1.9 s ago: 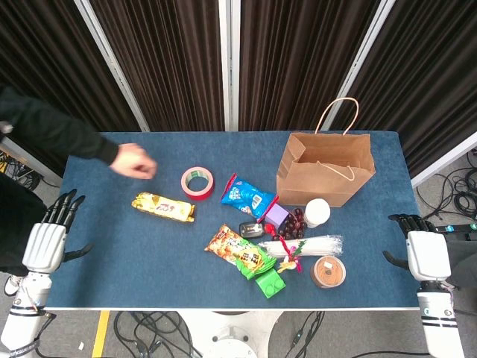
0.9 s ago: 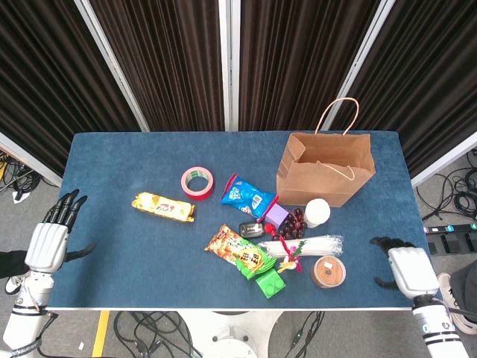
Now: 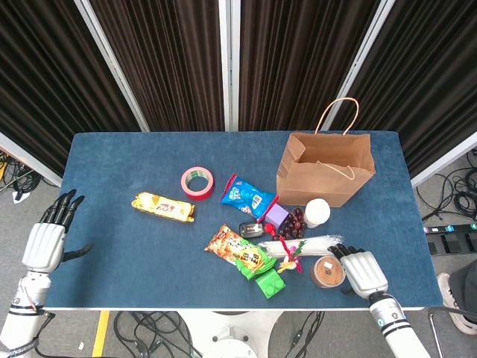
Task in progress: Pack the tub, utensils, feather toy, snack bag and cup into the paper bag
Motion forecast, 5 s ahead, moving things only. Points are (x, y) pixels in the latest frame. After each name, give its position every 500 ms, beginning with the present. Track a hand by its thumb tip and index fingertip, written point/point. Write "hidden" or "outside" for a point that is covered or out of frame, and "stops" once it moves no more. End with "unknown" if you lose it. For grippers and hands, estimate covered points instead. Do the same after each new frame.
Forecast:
round clear tub with orange contents: (328, 271) (328, 271) (329, 269) (357, 234) (368, 170) (346, 134) (333, 135) (329, 145) (328, 152) stops
right robot hand: (341, 289)/(328, 248) (331, 289)/(317, 250) (332, 287)/(320, 251) (361, 258)/(355, 215) (366, 195)/(377, 145) (344, 158)/(347, 108) (332, 156)/(328, 111) (328, 164)/(322, 123) (327, 170)/(321, 131) (326, 170)/(322, 124) (325, 171)/(322, 119)

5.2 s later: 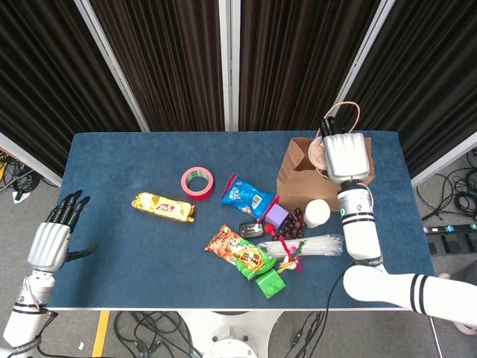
right robot hand: (325, 172)/(321, 122) (326, 171)/(323, 117) (326, 171)/(322, 117) (325, 172)/(320, 119) (326, 172)/(320, 118) (326, 159)/(321, 109) (322, 139)/(318, 95) (320, 208)/(312, 184) (353, 263)/(344, 235) (331, 265)/(317, 234) (326, 260)/(313, 232)

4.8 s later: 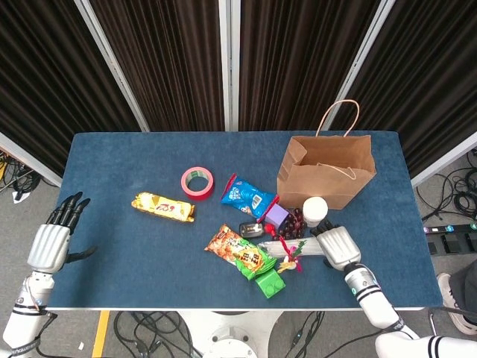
bundle of wrapped white utensils: (302, 247) (304, 251) (322, 245) (336, 202) (349, 139) (367, 128) (380, 130) (380, 139) (370, 147) (359, 155) (346, 164)
colourful feather toy: (291, 257) (290, 265) (303, 310) stops
right robot hand: (325, 261)/(311, 231) (327, 259)/(315, 234) (350, 249)/(339, 226) (365, 218)/(362, 185) (382, 160)/(384, 119) (388, 147)/(391, 108) (392, 146)/(395, 109) (388, 153)/(391, 118) (377, 159)/(381, 126) (363, 164)/(363, 134) (355, 161)/(351, 120)

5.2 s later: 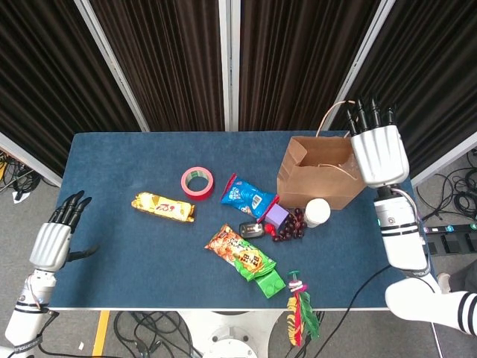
colourful feather toy: (300, 311) (300, 311) (300, 311) (300, 311) (300, 311) (300, 311) (298, 310) (295, 309) (298, 308) (293, 306) (291, 305)
right robot hand: (354, 159)/(348, 111) (327, 181)/(315, 127) (326, 237)/(306, 197) (334, 282)/(309, 251) (325, 302)/(301, 279) (307, 295)/(291, 278) (296, 290)/(283, 276) (291, 286)/(279, 273) (291, 286)/(278, 268) (291, 285)/(281, 267) (292, 284)/(285, 267)

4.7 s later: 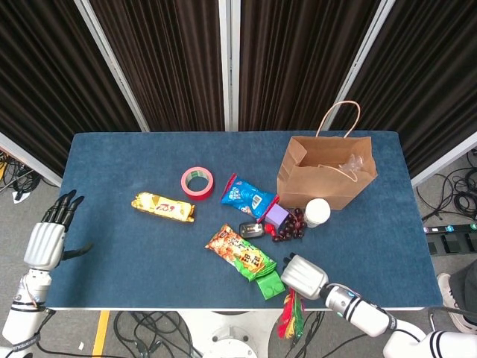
colourful feather toy: (292, 306) (291, 304) (283, 301) (280, 276) (279, 239) (290, 166) (332, 139) (360, 139) (350, 145) (343, 151) (345, 155)
right robot hand: (291, 284)/(283, 267) (292, 283)/(286, 266) (292, 283)/(287, 269) (298, 260)/(290, 245) (307, 229)/(297, 211) (331, 174)/(322, 146) (370, 153)/(368, 124) (395, 157)/(396, 130) (383, 158)/(382, 133) (373, 156)/(373, 127) (366, 148)/(372, 118)

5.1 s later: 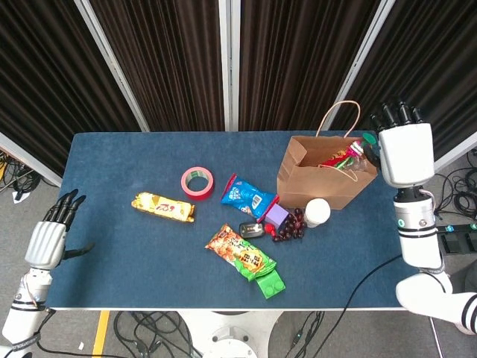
orange and green snack bag: (240, 252) (240, 252) (240, 252) (240, 252) (240, 252) (240, 252) (240, 253) (239, 254) (239, 254) (232, 241) (226, 196)
left robot hand: (94, 243)/(85, 195) (92, 242)/(83, 195) (92, 244)/(83, 196) (89, 244)/(78, 197) (85, 243)/(75, 195) (84, 244)/(73, 195) stops
right robot hand: (364, 146)/(373, 116) (335, 219)/(323, 195) (318, 259)/(303, 240) (276, 247)/(262, 231) (235, 248)/(217, 224) (231, 247)/(216, 222) (228, 249)/(216, 225) (227, 253)/(216, 233) (227, 252)/(218, 234) (225, 240)/(216, 218) (228, 204)/(215, 169)

